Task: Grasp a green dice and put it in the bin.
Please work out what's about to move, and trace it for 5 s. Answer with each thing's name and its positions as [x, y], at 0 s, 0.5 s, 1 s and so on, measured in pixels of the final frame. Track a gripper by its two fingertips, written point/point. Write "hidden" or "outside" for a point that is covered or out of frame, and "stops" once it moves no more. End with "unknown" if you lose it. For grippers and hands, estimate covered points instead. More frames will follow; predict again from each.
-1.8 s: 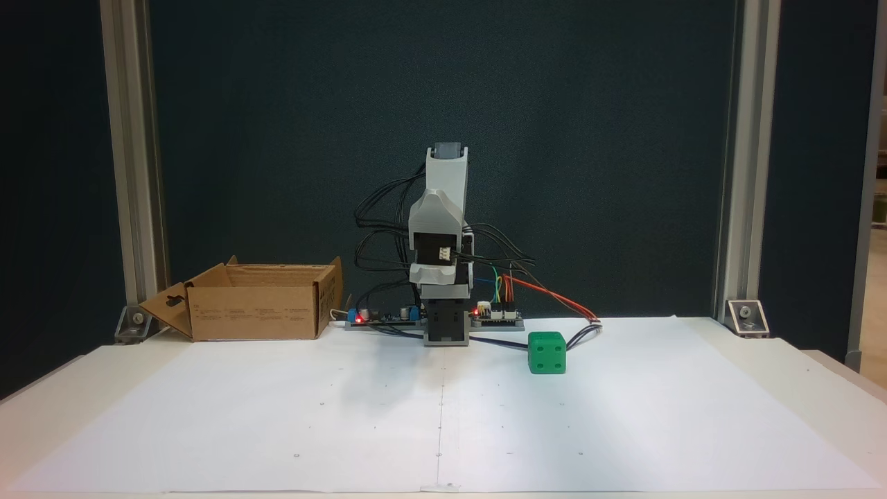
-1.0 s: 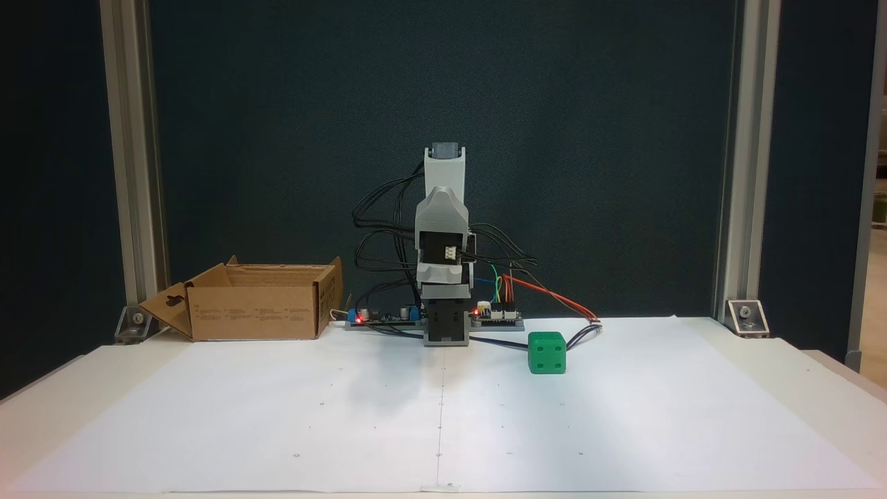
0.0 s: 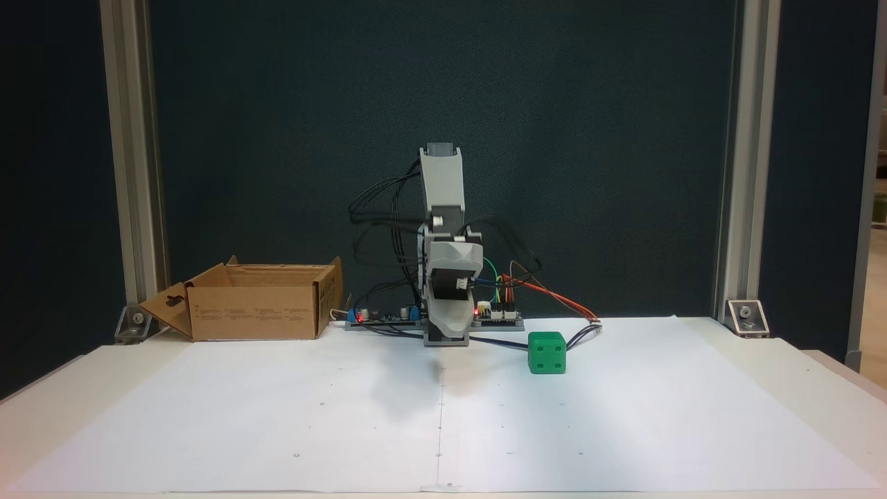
gray robot gripper: [459, 255]/[455, 334] [466, 197]/[481, 268] [514, 270]/[518, 269] [534, 278]/[531, 277] [555, 286]/[543, 285] [560, 296]/[545, 295] [549, 304]/[538, 302] [547, 305]/[539, 302] [542, 323]/[540, 318] [541, 331]/[542, 325] [542, 330]/[543, 324]

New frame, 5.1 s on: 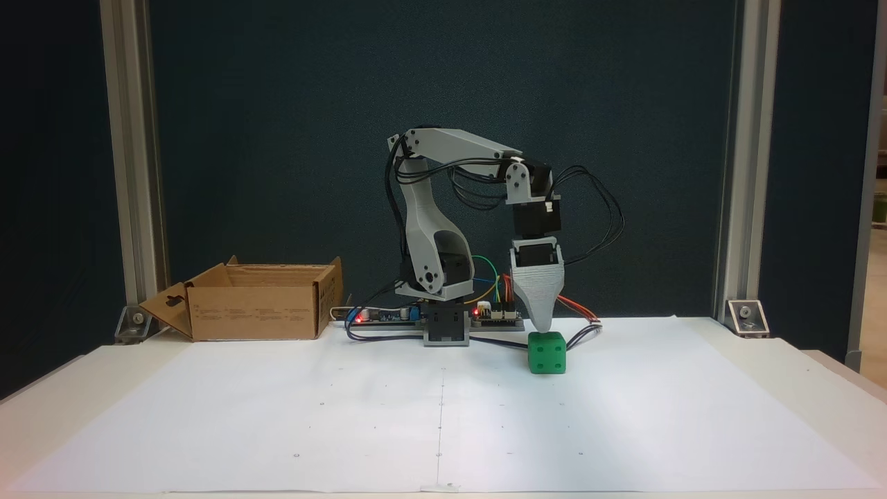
green dice: [547, 352] [547, 352] [547, 352] [547, 352] [548, 342] [544, 298] [485, 257] [326, 234] [258, 223] [262, 264] hidden
gray robot gripper: [542, 330]/[543, 324] [549, 349]/[550, 341] [548, 361]/[548, 350] [542, 368]/[546, 355] [541, 361]/[548, 347] [533, 316]/[547, 307] [463, 275]/[495, 266] [290, 244]/[348, 252] [231, 225]/[274, 237] [240, 262]/[284, 267] [175, 207]/[222, 242]

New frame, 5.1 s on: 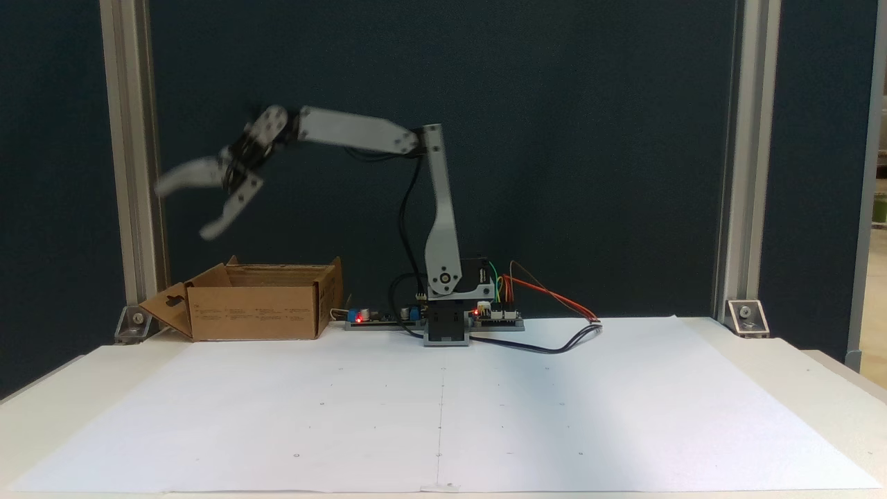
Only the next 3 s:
gray robot gripper: [158, 191]/[206, 234] [290, 141]/[330, 219] [340, 158]/[368, 238] [391, 175]/[406, 257] [442, 191]/[443, 276] stops

